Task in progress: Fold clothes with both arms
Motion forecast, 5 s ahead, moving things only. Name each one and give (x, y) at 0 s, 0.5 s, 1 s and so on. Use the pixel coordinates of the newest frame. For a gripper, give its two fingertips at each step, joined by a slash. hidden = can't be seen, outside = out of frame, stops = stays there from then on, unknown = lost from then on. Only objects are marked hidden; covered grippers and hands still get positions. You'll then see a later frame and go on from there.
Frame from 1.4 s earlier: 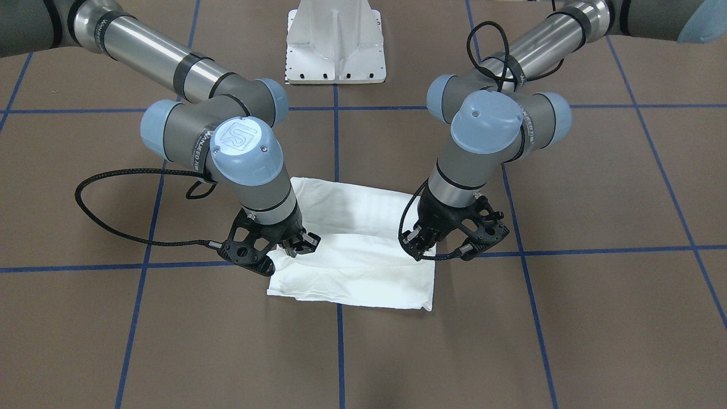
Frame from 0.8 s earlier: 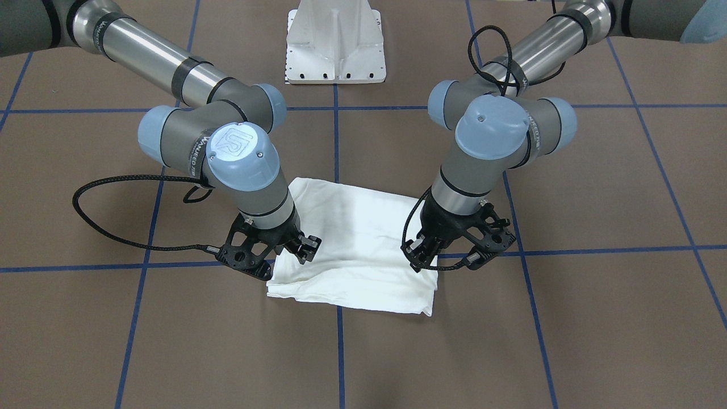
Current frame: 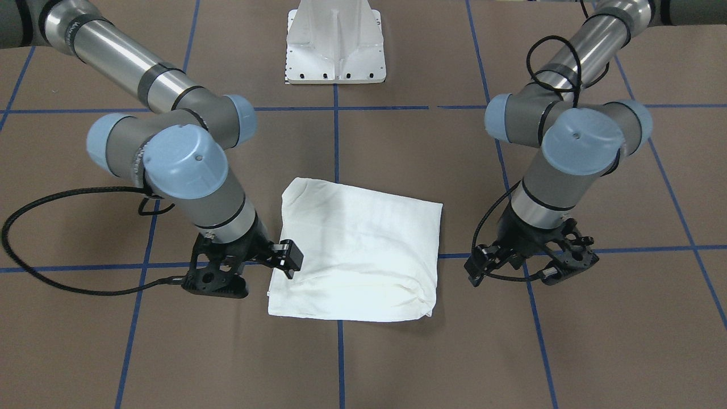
robot's left gripper: (509, 269)/(472, 285) (615, 240)/(571, 243) outside/(690, 214) outside outside outside outside stops
robot's right gripper: (292, 273)/(246, 269) (112, 310)/(57, 318) outside outside outside outside outside outside outside outside outside

